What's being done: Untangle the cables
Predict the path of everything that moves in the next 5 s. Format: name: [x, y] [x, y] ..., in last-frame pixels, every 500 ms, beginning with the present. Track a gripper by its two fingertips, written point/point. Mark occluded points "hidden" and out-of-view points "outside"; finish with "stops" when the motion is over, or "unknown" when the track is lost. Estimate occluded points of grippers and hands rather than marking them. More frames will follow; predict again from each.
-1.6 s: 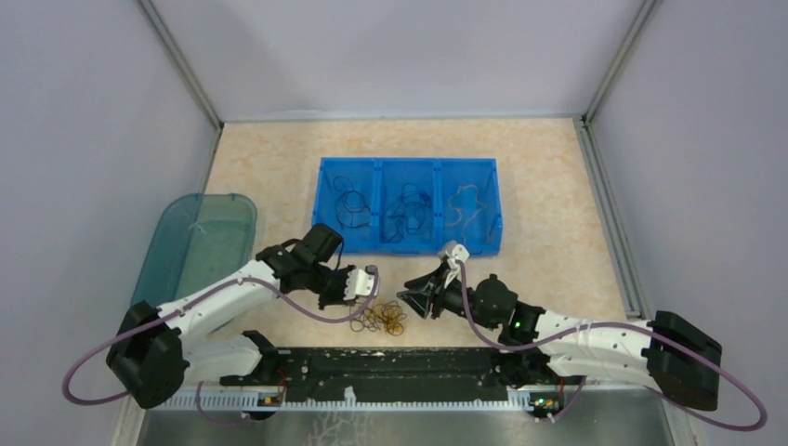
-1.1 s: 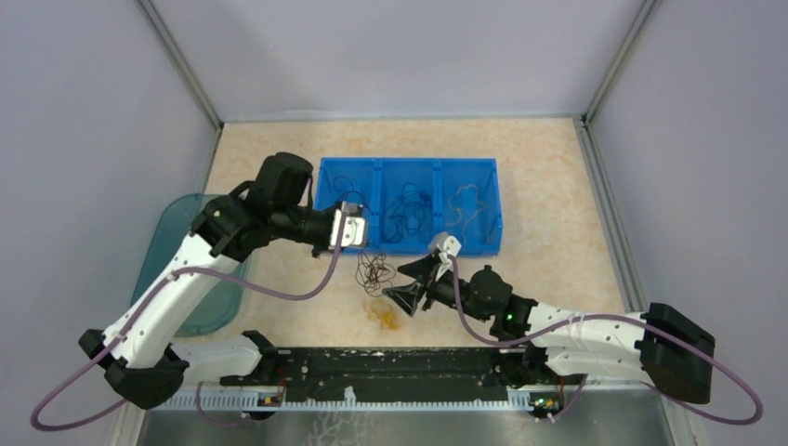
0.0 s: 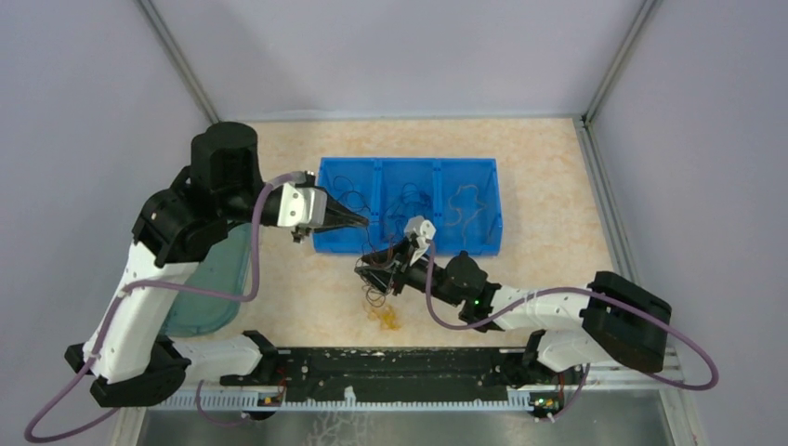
long brown cable: [374, 267] [370, 222] [365, 187] [361, 201] [356, 221] [373, 233] [411, 268] [393, 270] [386, 269] [378, 269] [375, 268]
short brown cable: [376, 280] [384, 270] [389, 264] [373, 274] [349, 282] [390, 290] [414, 278] [393, 272] [387, 271] [380, 272] [376, 269]
robot's left gripper: [368, 223]/[368, 223] [361, 173]/[361, 173] [321, 118]/[321, 118] [329, 133]/[329, 133] [342, 158]/[342, 158] [348, 162]/[351, 175] [362, 201]/[364, 255] [376, 242]/[372, 281] [381, 251]/[376, 277] [378, 256]/[376, 270] [372, 250]/[372, 250]
robot's right gripper: [355, 267]/[361, 258] [375, 286]/[380, 279] [382, 300]/[393, 285] [383, 282]/[396, 257] [381, 265]/[398, 233] [357, 248]/[357, 247] [368, 229]/[369, 228] [362, 220]/[362, 219] [340, 219]/[340, 218] [327, 221]/[327, 220] [321, 215]/[322, 213]

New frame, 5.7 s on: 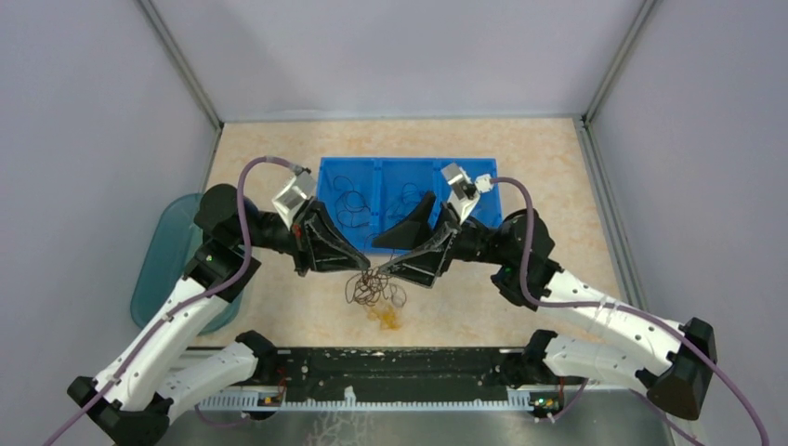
long brown cable: [373, 286] [367, 265] [361, 245] [356, 228] stops
short brown cable: [377, 290] [372, 278] [368, 267] [364, 257] [361, 251] [358, 246] [359, 242] [369, 243] stops
robot's left gripper: [369, 263]/[369, 263] [368, 255]/[368, 255] [366, 240]/[366, 240] [354, 193]/[354, 193] [348, 171]/[348, 171] [356, 206]/[356, 206] stops
robot's right gripper: [377, 265]/[371, 241] [367, 281]/[359, 268] [381, 276]/[377, 272] [383, 280]/[382, 278] [389, 279]/[388, 273] [390, 239]/[395, 216] [379, 239]/[382, 226] [379, 237]/[382, 224] [384, 239]/[384, 223] [388, 240]/[381, 231] [386, 237]/[379, 232]

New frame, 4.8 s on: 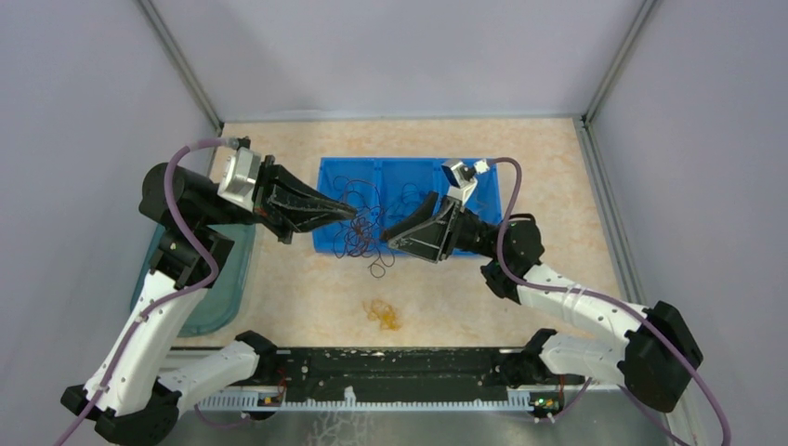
long brown cable: [358, 227] [358, 228] [359, 228] [347, 188] [319, 130] [286, 119] [252, 108] [240, 129] [257, 137] [276, 147] [292, 158]
short brown cable: [368, 245] [368, 246] [371, 246] [353, 206] [323, 143] [272, 127] [221, 111] [231, 130] [277, 150] [314, 188] [348, 231]
robot's left gripper: [355, 210]/[355, 210] [354, 212]/[354, 212] [354, 213]/[354, 213] [340, 158]/[340, 158] [302, 101]/[302, 101] [244, 60]/[244, 60] outside outside outside [297, 60]/[297, 60] [296, 79]/[296, 79]
robot's right gripper: [387, 240]/[380, 234] [385, 232]/[381, 230] [386, 225]/[386, 225] [408, 249]/[408, 249] [428, 262]/[428, 262] [442, 276]/[442, 276] [455, 281]/[455, 281] [464, 286]/[464, 286] [456, 288]/[468, 290] [425, 285]/[444, 273] [374, 233]/[386, 208]

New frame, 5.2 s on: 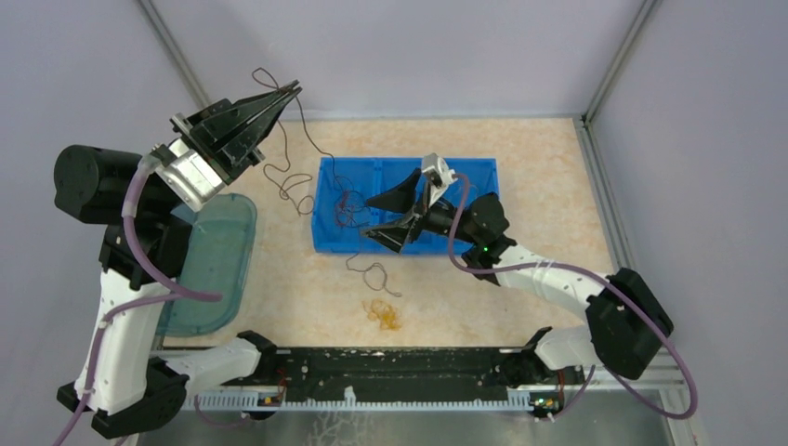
long brown cable: [299, 163] [300, 164] [294, 165] [289, 167] [287, 169] [295, 167] [287, 175] [273, 186] [277, 190] [281, 192] [279, 183]
short brown cable: [362, 249] [340, 254] [334, 258] [330, 260] [328, 252] [329, 241] [328, 252] [324, 269] [333, 278] [341, 277] [338, 269]
robot's left gripper: [297, 83]/[297, 83] [297, 86]/[297, 86] [291, 89]/[291, 89] [289, 90]/[289, 90] [289, 90]/[289, 90] [289, 90]/[289, 90] [266, 77]/[266, 77] [259, 88]/[259, 88] [280, 105]/[280, 105] stops
robot's right gripper: [359, 230]/[365, 202] [339, 236]/[340, 213] [323, 238]/[322, 224] [322, 232]/[322, 226] [318, 242]/[318, 234] [317, 238]/[317, 238] [337, 250]/[337, 250] [353, 252]/[353, 229] [326, 248]/[319, 227] [322, 257]/[316, 247] [317, 249]/[316, 248]

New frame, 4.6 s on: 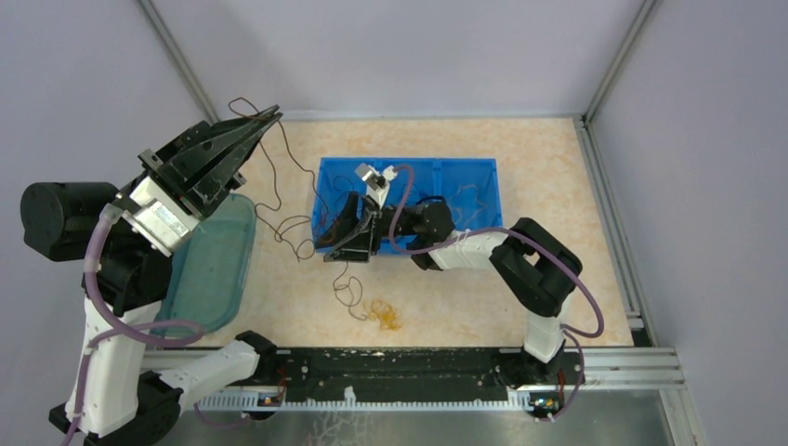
long brown cable: [282, 192] [278, 180] [237, 161] [237, 169] [284, 178] [341, 182] [351, 203] [351, 209] stops
short brown cable: [343, 277] [336, 266] [359, 278] [371, 281] [379, 275] [391, 262] [399, 242] [394, 218] [361, 176] [340, 170] [346, 200]
robot's left gripper: [279, 108]/[279, 108] [274, 105]/[274, 105] [211, 49]/[211, 49] [183, 3]/[183, 3] [338, 106]/[338, 106] [347, 135]/[347, 135] [354, 154]/[354, 154] [337, 143]/[353, 166] [259, 124]/[291, 140] [230, 130]/[266, 142] [236, 133]/[270, 147]
robot's right gripper: [322, 258]/[315, 246] [318, 248]/[318, 248] [352, 246]/[352, 246] [380, 261]/[381, 261] [380, 233]/[380, 233] [386, 209]/[386, 208] [394, 187]/[394, 186] [390, 170]/[390, 169] [340, 132]/[341, 132] [328, 147]/[329, 146] [342, 177]/[359, 164]

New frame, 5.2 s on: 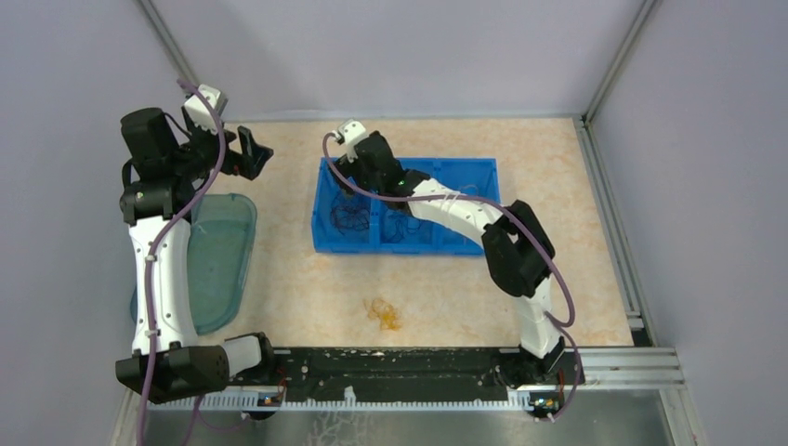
yellow cable: [383, 314] [383, 314] [383, 314] [383, 315] [383, 313] [361, 268] [344, 260] stops
robot's left gripper: [236, 135]/[270, 149] [241, 140]/[274, 157] [248, 148]/[279, 171] [249, 151]/[280, 175] [255, 157]/[284, 183] [299, 211]/[311, 246] [336, 235]/[336, 277] [344, 240]/[342, 273] [345, 250]/[344, 265] [345, 251]/[343, 267] [344, 256]/[344, 256]
robot's right gripper: [341, 182]/[369, 161] [355, 217]/[383, 192] [380, 306]/[397, 291] [365, 300]/[376, 292] [363, 286]/[364, 285] [354, 241]/[354, 240] [334, 223]/[334, 222] [326, 221]/[327, 220] [326, 219]/[326, 218] [328, 223]/[328, 223] [328, 230]/[332, 226]

